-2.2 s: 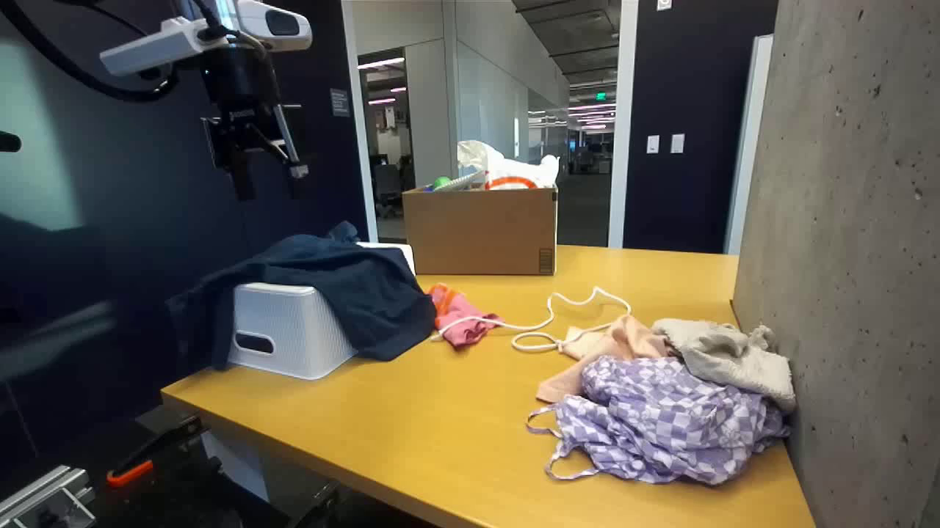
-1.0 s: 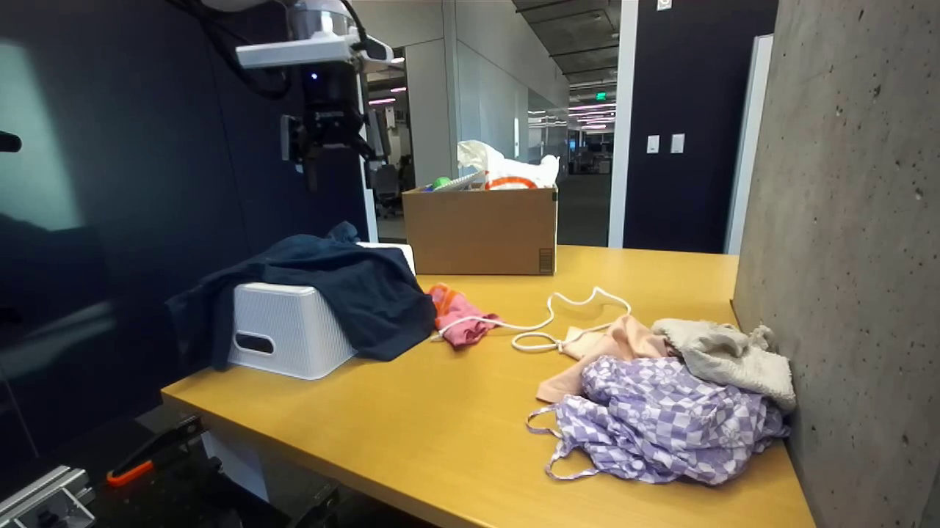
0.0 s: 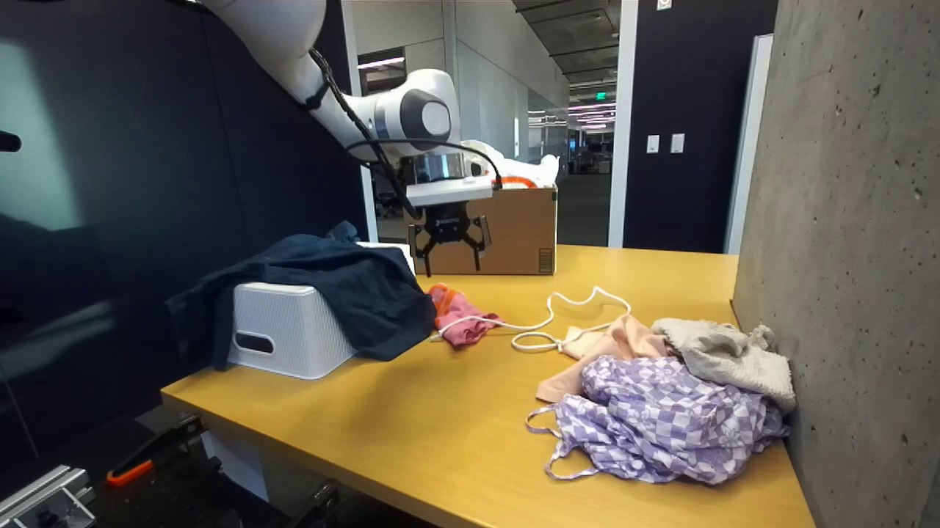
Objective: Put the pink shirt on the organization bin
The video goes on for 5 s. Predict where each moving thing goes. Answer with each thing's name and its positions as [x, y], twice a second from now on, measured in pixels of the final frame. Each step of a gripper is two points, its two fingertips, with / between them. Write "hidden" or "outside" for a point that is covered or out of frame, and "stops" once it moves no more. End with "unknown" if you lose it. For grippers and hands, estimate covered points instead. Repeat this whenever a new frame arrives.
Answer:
pink shirt: [461, 315] [461, 315] [461, 315] [461, 316] [461, 320] [449, 280] [436, 241] [422, 200] [405, 148] [386, 124] [357, 157]
white rope: [548, 318] [548, 318] [548, 318] [548, 318] [548, 318] [536, 307] [524, 296] [509, 284] [486, 268] [462, 263] [444, 278]
gripper: [477, 271]/[433, 277] [478, 286]/[438, 293] [482, 293]/[443, 299] [481, 317]/[442, 324] [478, 329]/[448, 335] [473, 326]/[464, 328] [479, 260]/[472, 262] [426, 176]/[420, 179] [404, 104]/[398, 109] [388, 95]/[383, 100] [354, 132]/[348, 135]

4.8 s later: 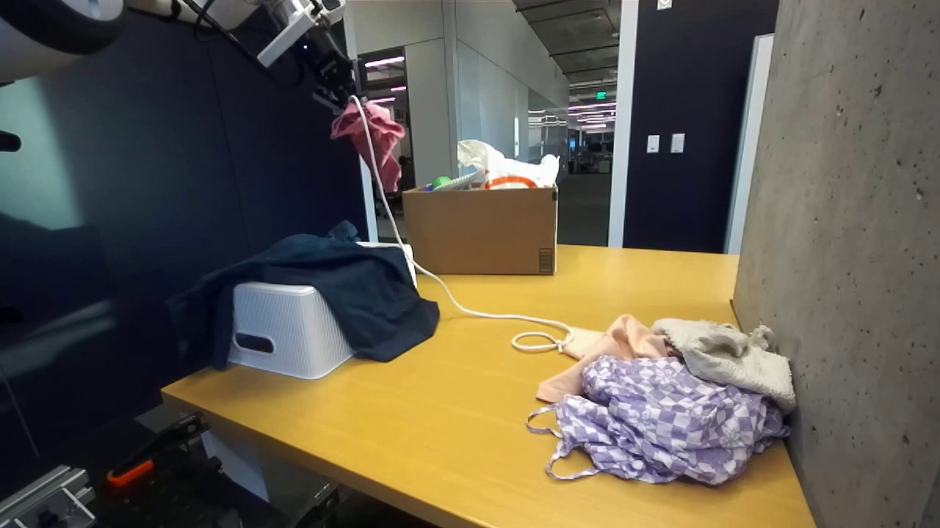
pink shirt: [372, 141] [334, 181] [324, 204] [317, 227] [313, 238] stops
white rope: [448, 276] [438, 283] [442, 289] [447, 296] stops
gripper: [371, 117]/[365, 121] [333, 158]/[328, 161] [314, 201]/[309, 205] [303, 222]/[295, 228] [314, 208]/[295, 226] [334, 165]/[313, 181] [351, 113]/[325, 120] [385, 79]/[356, 79] [385, 81]/[356, 80] [396, 47]/[370, 47] [408, 96]/[383, 92]

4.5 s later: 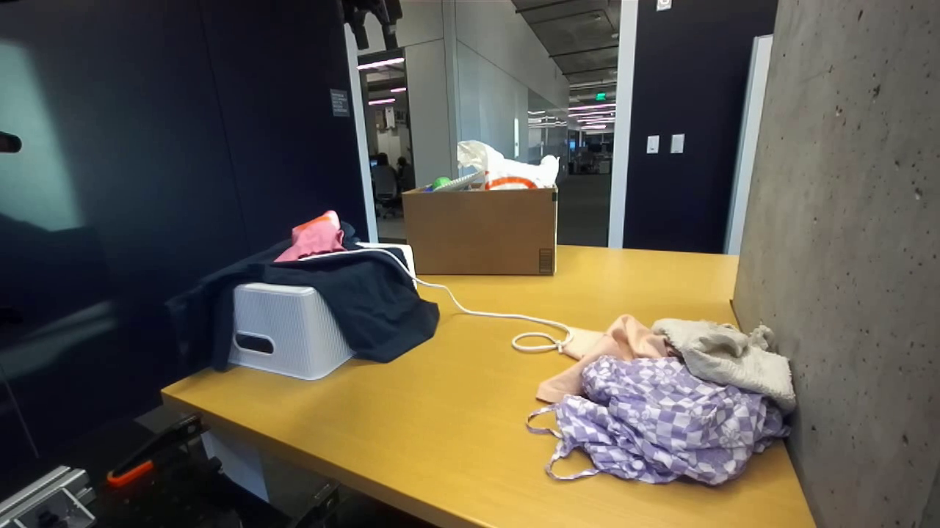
gripper: [395, 49]/[369, 49] [408, 91]/[383, 88] [415, 147]/[387, 142] [431, 191]/[400, 184] [429, 254]/[397, 245] [428, 269]/[397, 259] [425, 263]/[394, 253] [401, 255]/[372, 244] [409, 237]/[381, 225] [405, 264]/[378, 252] [403, 266]/[377, 254]

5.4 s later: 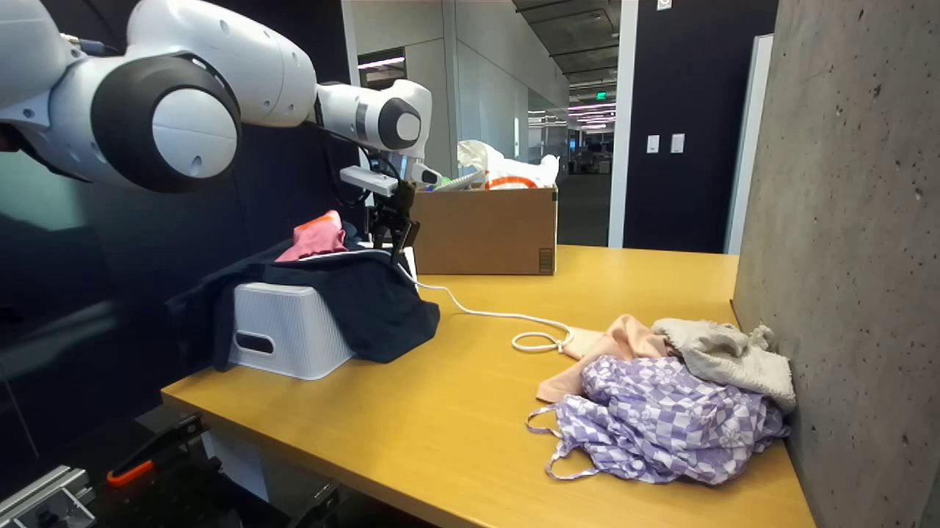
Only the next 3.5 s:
white rope: [449, 299] [448, 298] [448, 296] [448, 296] [441, 290] [437, 279] [476, 252] [545, 266]
gripper: [396, 264]/[379, 256] [387, 256]/[386, 256] [389, 251]/[381, 248] [388, 251]/[382, 248] [384, 242]/[383, 242] [399, 200]/[398, 199] [479, 147]/[478, 148] [537, 160]/[532, 161]

